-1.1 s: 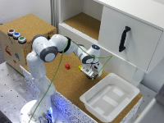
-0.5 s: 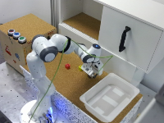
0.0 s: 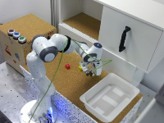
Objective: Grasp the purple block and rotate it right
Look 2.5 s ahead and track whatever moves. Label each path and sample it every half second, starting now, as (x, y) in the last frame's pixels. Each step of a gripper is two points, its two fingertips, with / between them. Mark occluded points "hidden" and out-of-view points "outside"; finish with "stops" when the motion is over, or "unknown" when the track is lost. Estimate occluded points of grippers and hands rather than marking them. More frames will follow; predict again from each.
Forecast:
purple block: (91, 74) hidden hidden hidden hidden (95, 76)
gripper: (95, 72)/(93, 70) (94, 74)/(95, 72) (95, 74)/(97, 72) (96, 74)/(98, 71) (94, 74)/(98, 68) (94, 71)/(93, 64)

